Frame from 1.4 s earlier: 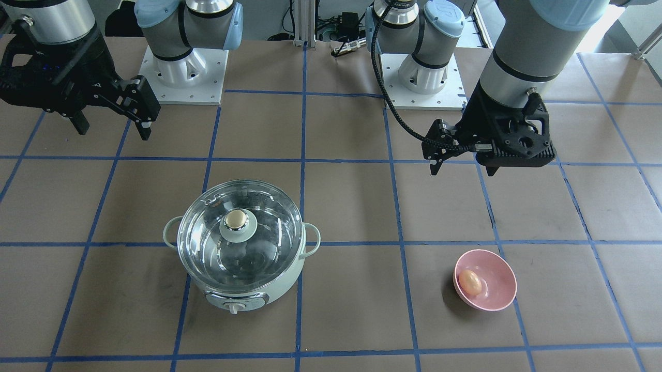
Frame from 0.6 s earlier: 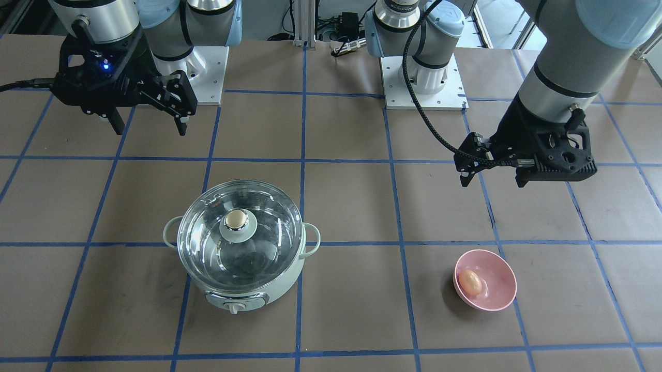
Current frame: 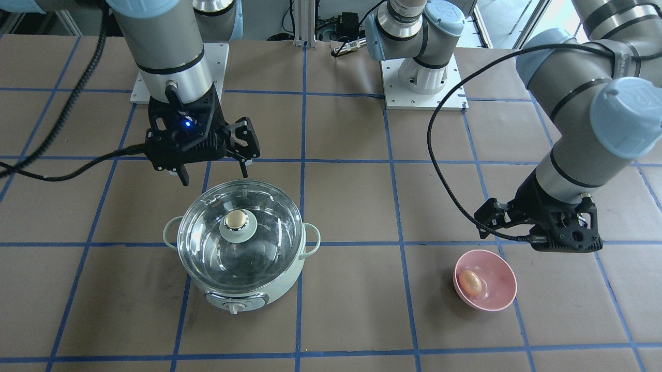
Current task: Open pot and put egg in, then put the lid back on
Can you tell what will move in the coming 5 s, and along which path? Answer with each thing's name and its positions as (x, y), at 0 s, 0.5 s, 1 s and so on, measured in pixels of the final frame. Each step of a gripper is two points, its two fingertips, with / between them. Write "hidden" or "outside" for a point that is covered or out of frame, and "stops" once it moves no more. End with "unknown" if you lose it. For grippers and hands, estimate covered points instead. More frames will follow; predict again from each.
glass pot lid: (240, 234) (240, 234) (240, 234) (240, 234) (240, 234) (240, 234) (240, 234) (206, 215) (171, 197) (112, 189) (28, 190)
brown egg: (470, 282) (470, 282) (470, 282) (470, 282) (470, 282) (475, 284) (479, 283) (485, 273) (491, 262) (439, 251) (328, 238)
robot's left gripper: (529, 235)/(483, 234) (522, 270)/(479, 268) (505, 273)/(466, 271) (500, 275)/(462, 272) (497, 276)/(459, 273) (498, 282)/(461, 279) (491, 283)/(466, 281) (490, 283)/(471, 283) (510, 269)/(489, 270) (462, 252)/(438, 255) (342, 236)/(317, 238)
robot's right gripper: (242, 177)/(188, 183) (255, 208)/(204, 216) (257, 223)/(208, 230) (255, 229)/(206, 235) (255, 232)/(209, 237) (254, 227)/(212, 232) (248, 226)/(222, 229) (252, 213)/(228, 217) (215, 180)/(187, 184) (101, 171)/(68, 177) (32, 170)/outside

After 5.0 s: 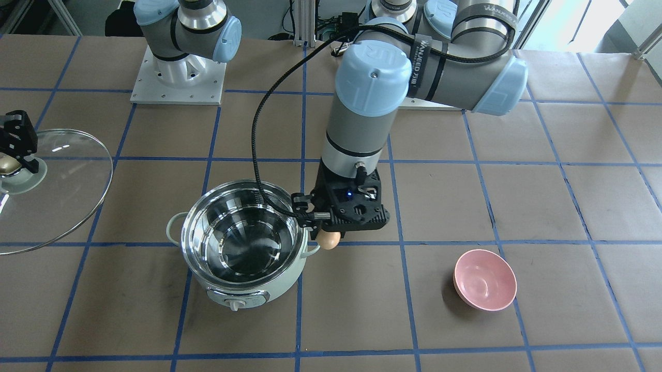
glass pot lid: (28, 190) (23, 192) (19, 193) (14, 194) (14, 194) (45, 198) (75, 201) (125, 207) (196, 217) (248, 225) (244, 227)
brown egg: (328, 238) (303, 244) (279, 249) (254, 255) (248, 251) (234, 250) (220, 249) (213, 249) stops
robot's left gripper: (342, 236)/(317, 238) (281, 239)/(257, 239) (262, 238)/(240, 238) (258, 238)/(236, 238) (260, 238)/(234, 238) (262, 230)/(226, 229) (350, 211)/(299, 213) (528, 192)/(480, 199) (544, 178)/(497, 185) (554, 164)/(505, 174) (544, 163)/(496, 171)
robot's right gripper: (32, 170)/outside (25, 173)/outside (17, 174)/outside (17, 175)/outside (17, 176)/outside (18, 176)/outside (49, 179)/(16, 185) (153, 187)/(122, 191) (238, 192)/(209, 196) (262, 211)/(236, 216) (256, 215)/(230, 220)

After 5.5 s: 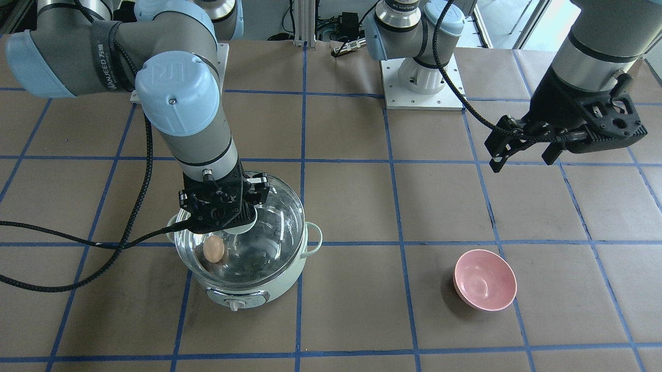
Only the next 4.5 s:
robot's right gripper: (248, 216)/(223, 221) (249, 218)/(224, 223) (249, 220)/(225, 225) (250, 221)/(225, 227) (250, 222)/(226, 228) (250, 223)/(226, 229) (249, 223)/(224, 229) (257, 208)/(209, 218) (236, 179)/(184, 186) (183, 146)/(126, 149)

